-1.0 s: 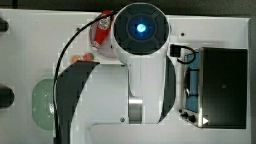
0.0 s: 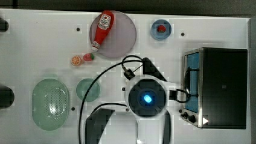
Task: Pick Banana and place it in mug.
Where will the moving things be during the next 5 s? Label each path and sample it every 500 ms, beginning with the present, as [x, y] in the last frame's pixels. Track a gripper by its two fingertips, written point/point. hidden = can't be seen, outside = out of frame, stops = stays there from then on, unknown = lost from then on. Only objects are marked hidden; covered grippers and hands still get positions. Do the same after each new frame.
yellow peeled banana: hidden hidden hidden hidden hidden [150, 80] [133, 82] [110, 86] [87, 90] [86, 91] [89, 92]
gripper: [147, 96]/[133, 77] [140, 99]/[128, 86] [139, 92]/[128, 79] [137, 93]/[128, 84] [136, 88]/[132, 83] [140, 83]/[135, 77] [135, 93]/[129, 86] [83, 102]/[76, 94] [67, 98]/[63, 92] [84, 97]/[81, 91] [82, 103]/[74, 88]

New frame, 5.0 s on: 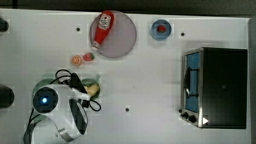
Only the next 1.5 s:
gripper: [82, 103]/[74, 88] [84, 96]/[74, 79] [113, 92]/[101, 69] [162, 102]/[149, 75]

